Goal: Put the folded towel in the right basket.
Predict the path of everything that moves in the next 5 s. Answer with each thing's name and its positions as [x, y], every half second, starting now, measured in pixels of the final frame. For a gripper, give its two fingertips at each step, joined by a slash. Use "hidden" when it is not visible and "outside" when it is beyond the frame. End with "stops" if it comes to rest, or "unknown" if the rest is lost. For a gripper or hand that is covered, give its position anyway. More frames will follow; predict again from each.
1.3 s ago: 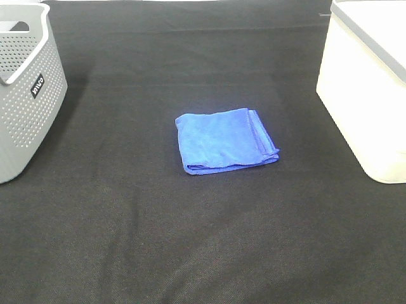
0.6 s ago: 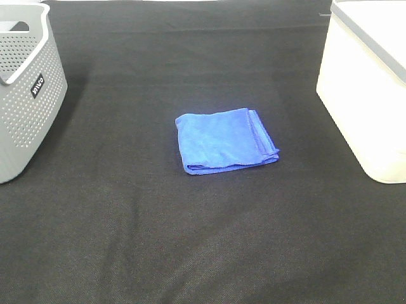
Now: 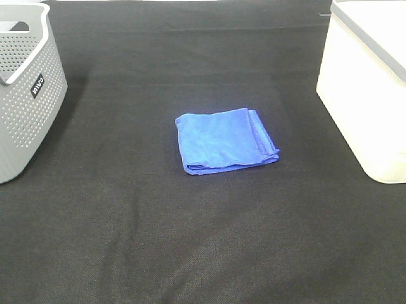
black robot gripper: outside outside outside outside outside outside outside [252, 56]/[303, 72] [249, 105]/[293, 112] [247, 127]/[289, 132] [231, 136]/[262, 137]

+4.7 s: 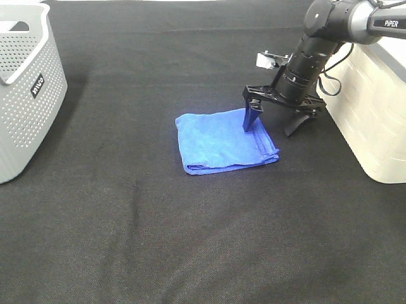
folded blue towel: [225, 141] [217, 144] [213, 145] hidden hidden hidden hidden hidden hidden hidden hidden
black robot gripper: [246, 131]/[287, 136] [224, 138]/[249, 137] [210, 143]/[226, 138] outside outside outside outside outside outside outside outside

